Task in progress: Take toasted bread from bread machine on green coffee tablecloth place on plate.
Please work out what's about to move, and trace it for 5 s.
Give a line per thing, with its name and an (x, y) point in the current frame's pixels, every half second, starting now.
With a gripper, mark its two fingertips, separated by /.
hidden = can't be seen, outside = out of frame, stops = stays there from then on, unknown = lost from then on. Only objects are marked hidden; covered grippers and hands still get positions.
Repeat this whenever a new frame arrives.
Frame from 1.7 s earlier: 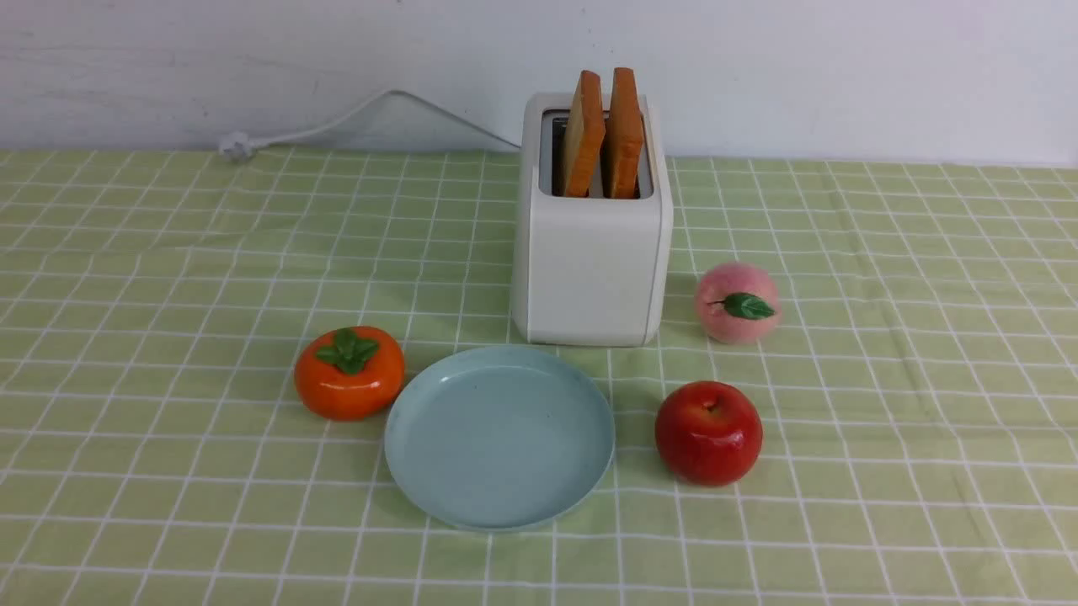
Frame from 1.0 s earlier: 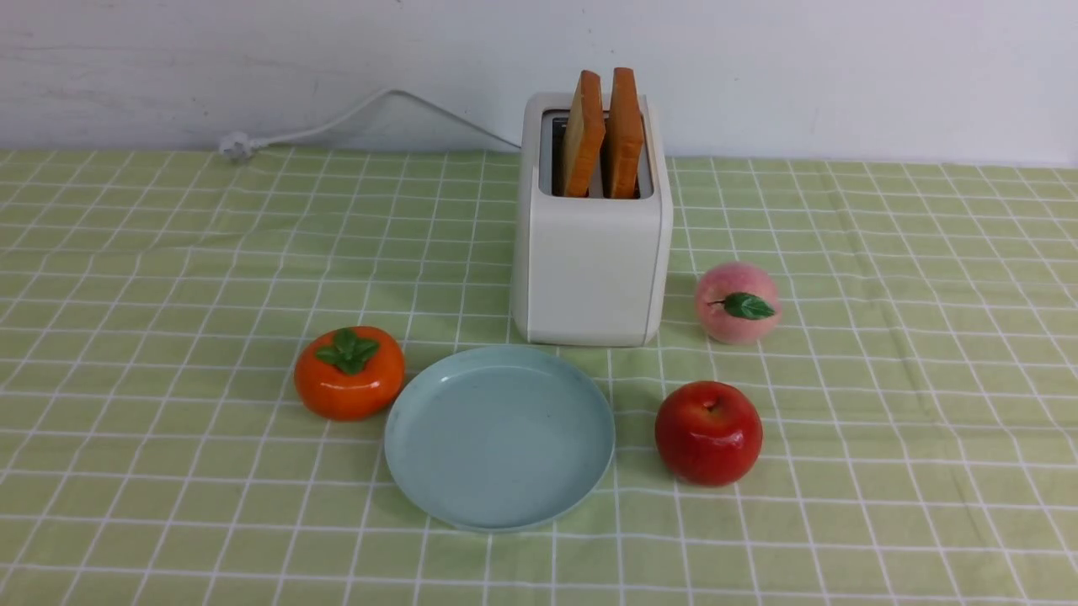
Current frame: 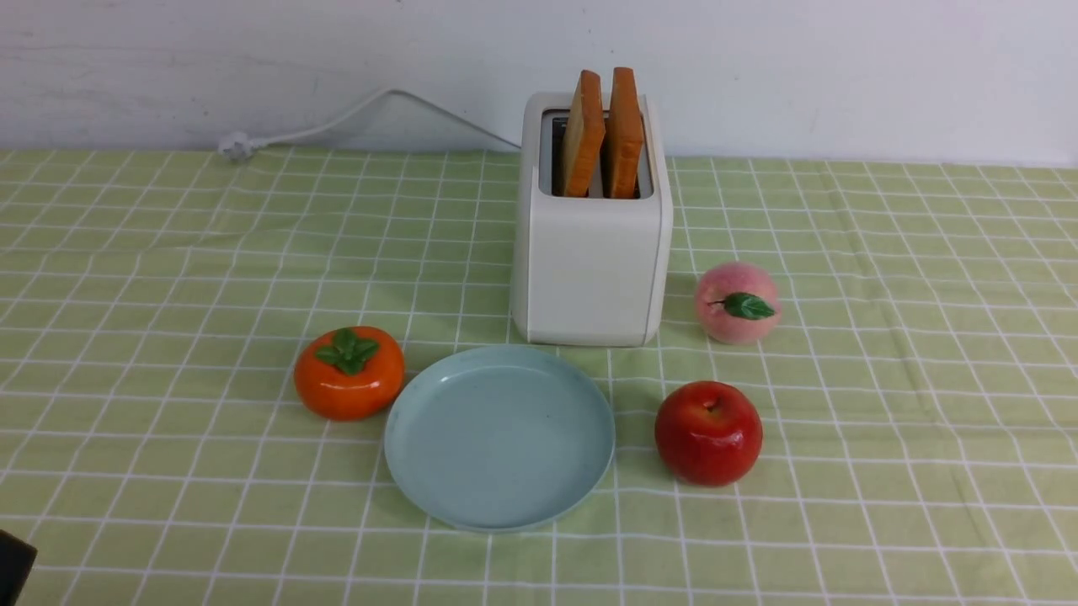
toasted bread slice: (583, 138) (583, 138) (583, 138) (583, 138) (583, 138) (583, 138) (583, 138) (584, 138) (584, 138) (572, 124) (599, 97)
robot's left gripper: outside/(13, 549) outside (30, 281)/(30, 281) (336, 182)/(336, 182) (521, 155)/(547, 159) (581, 148)/(632, 157) (578, 116)/(617, 126) (580, 126)/(615, 135) (578, 122)/(613, 131) (571, 130)/(586, 133) outside
robot's right gripper: outside outside outside outside outside outside stops

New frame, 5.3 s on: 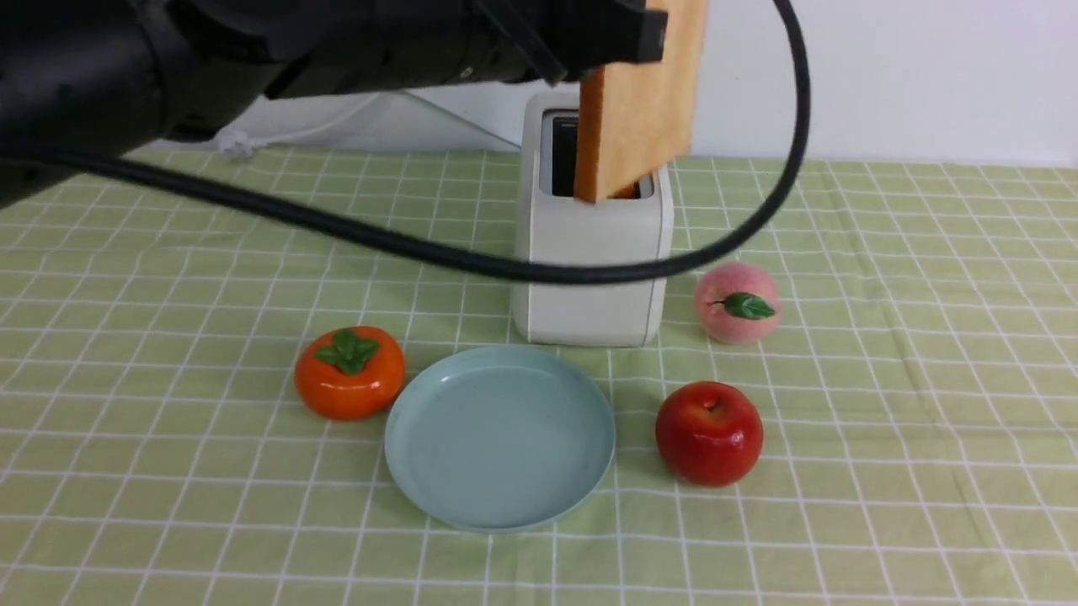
toasted bread slice: (640, 84) (559, 287) (526, 408) (531, 410) (505, 432) (494, 443) stops
robot's left gripper: (617, 20)/(634, 23) (547, 309)/(562, 313) (521, 348)/(535, 348) (508, 352)/(541, 353) (457, 273)/(535, 291) (423, 223)/(423, 223) (172, 355)/(172, 355) (65, 537)/(65, 537) (79, 551)/(79, 551) stops
robot's right gripper: outside outside outside outside outside outside (944, 357)/(947, 356) (702, 267)/(705, 266) (626, 128)/(669, 114) (593, 137)/(653, 125) (618, 135)/(636, 132)

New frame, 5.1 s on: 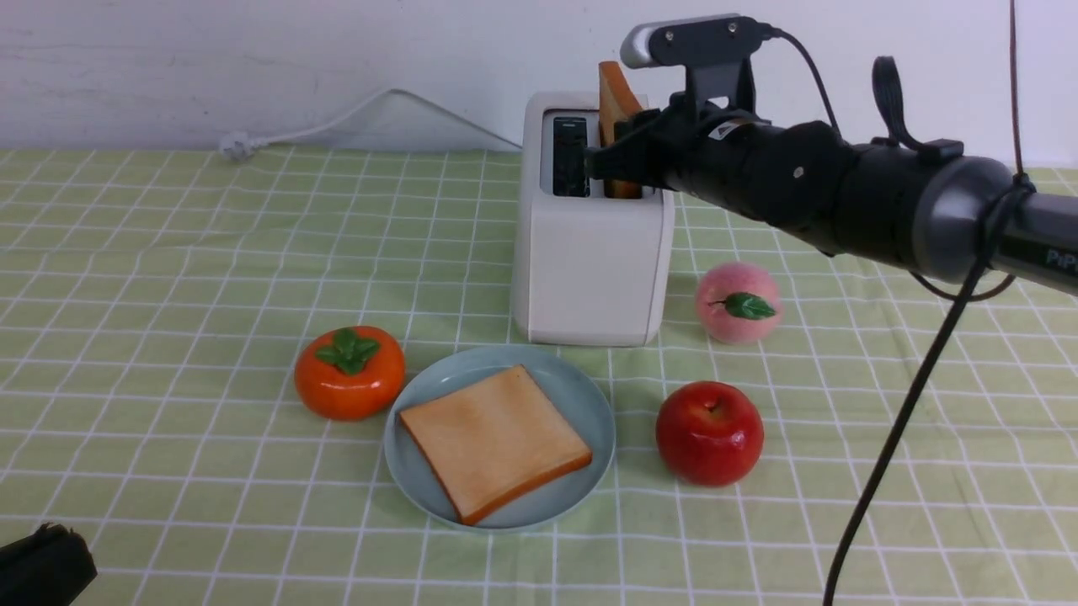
toasted bread slice: (620, 131) (616, 102) (594, 230) (556, 393) (482, 411) (493, 407) (514, 418) (524, 426) stops
robot's right gripper: (619, 133)/(636, 130) outside (632, 260)/(647, 252) (554, 357)/(569, 349) (495, 367)/(509, 363) (506, 361)/(523, 357) (538, 313)/(593, 293) (783, 315)/(789, 312) (1073, 566)/(1076, 564) outside outside

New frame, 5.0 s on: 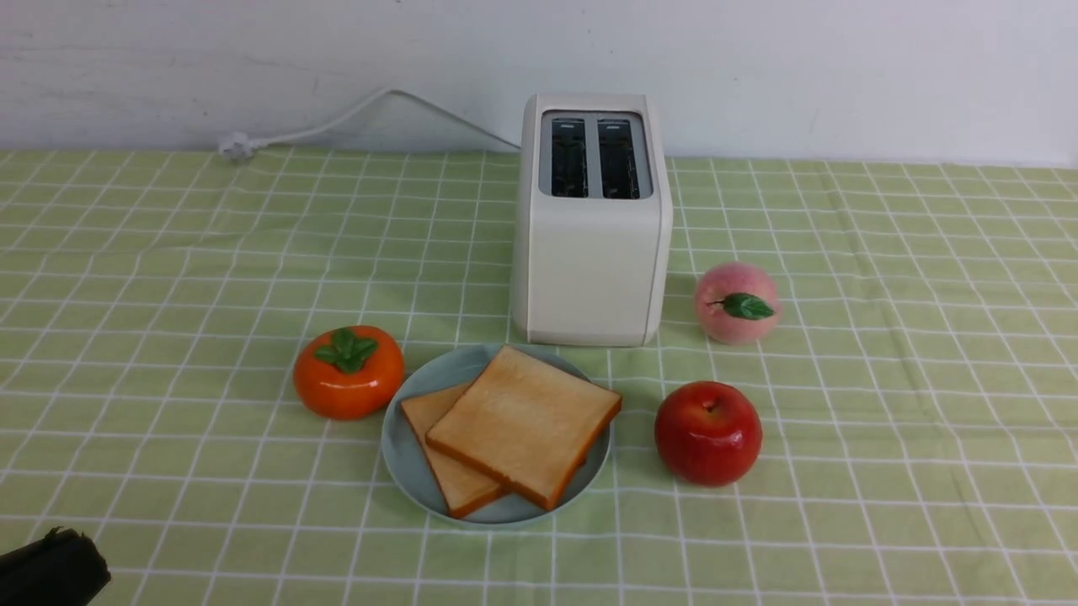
robot's left gripper: (90, 554)/(90, 555) (91, 557)/(91, 557) (94, 564)/(96, 566) (95, 565)/(97, 567) (47, 540)/(48, 540) outside outside outside outside outside outside

